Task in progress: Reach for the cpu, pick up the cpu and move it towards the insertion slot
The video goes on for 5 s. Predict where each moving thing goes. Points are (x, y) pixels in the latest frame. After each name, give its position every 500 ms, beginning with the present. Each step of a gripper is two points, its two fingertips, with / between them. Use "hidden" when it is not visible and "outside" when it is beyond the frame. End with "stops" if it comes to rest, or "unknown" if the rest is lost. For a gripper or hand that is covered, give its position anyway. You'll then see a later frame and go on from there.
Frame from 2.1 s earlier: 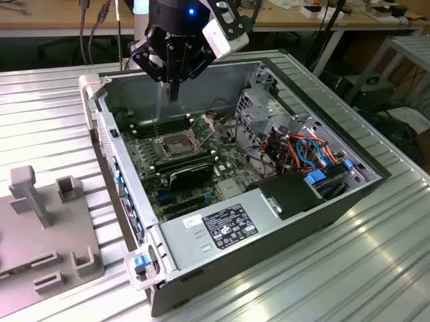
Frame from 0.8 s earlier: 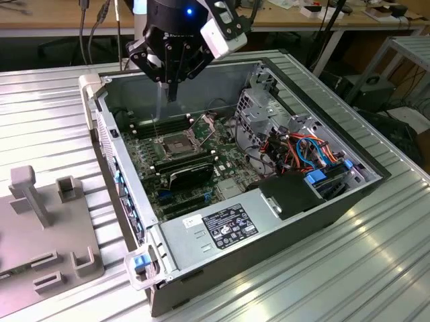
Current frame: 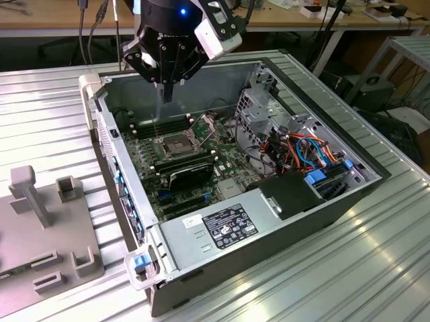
black two-finger gripper: (165, 103)/(169, 102) (164, 103)/(168, 102) (163, 103)/(167, 102) (161, 103)/(165, 102) (160, 103)/(164, 103) (159, 104)/(163, 103) (157, 104)/(161, 103) (156, 104)/(160, 104) (154, 105)/(158, 104) (153, 105)/(157, 104) (151, 105)/(155, 105)

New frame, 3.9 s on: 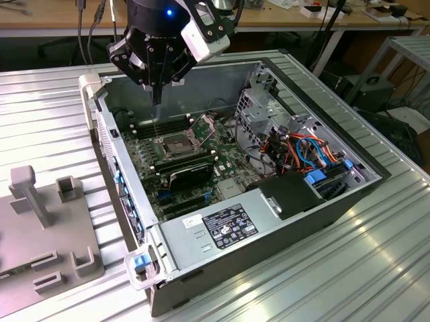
black two-finger gripper: (155, 105)/(159, 104) (153, 105)/(157, 104) (151, 105)/(155, 105) (150, 106)/(154, 105) (148, 106)/(152, 105) (146, 106)/(150, 106) (144, 107)/(148, 106) (141, 107)/(146, 106) (139, 107)/(144, 107) (137, 108)/(142, 107) (135, 108)/(140, 108)

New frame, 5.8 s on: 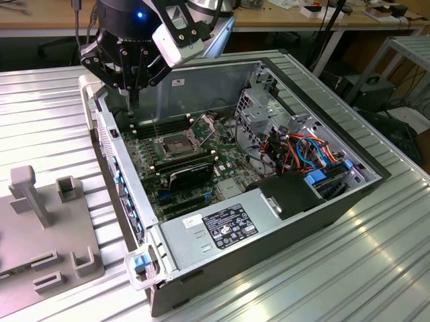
black two-finger gripper: (132, 109)/(136, 109) (130, 110)/(135, 109) (128, 110)/(133, 110) (126, 111)/(131, 110) (124, 111)/(129, 110) (122, 111)/(127, 111) (120, 112)/(125, 111) (118, 112)/(123, 112) (116, 113)/(121, 112) (114, 113)/(119, 112) (112, 114)/(117, 113)

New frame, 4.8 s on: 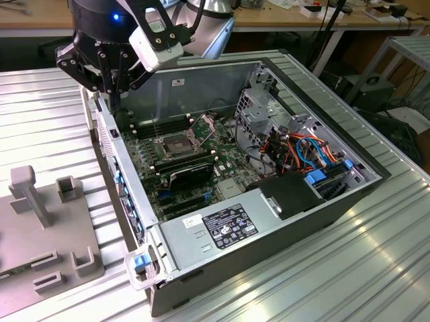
black two-finger gripper: (113, 113)/(118, 113) (111, 114)/(116, 113) (109, 115)/(114, 114) (107, 115)/(112, 114) (105, 116)/(110, 115) (102, 116)/(107, 115) (100, 116)/(105, 116) (97, 117)/(103, 116) (94, 118)/(100, 117) (91, 118)/(96, 117) (88, 119)/(93, 118)

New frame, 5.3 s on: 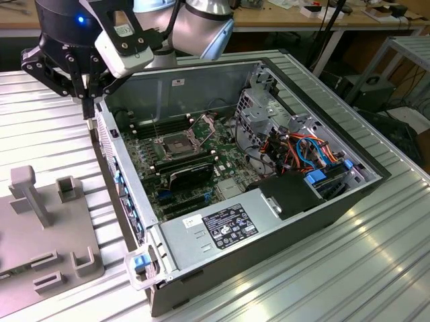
black two-finger gripper: (87, 119)/(92, 118) (83, 120)/(88, 119) (80, 120)/(86, 120) (78, 121)/(83, 120) (76, 121)/(81, 121) (73, 122)/(78, 121) (70, 123)/(76, 122) (62, 124)/(67, 124) (52, 127)/(57, 126) (42, 129)/(47, 128) (32, 131)/(38, 130)

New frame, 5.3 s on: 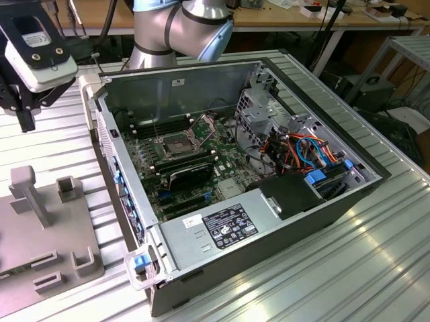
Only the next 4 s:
black two-finger gripper: (26, 132)/(32, 131) (14, 138)/(17, 137) (2, 144)/(3, 142) outside outside outside outside outside outside

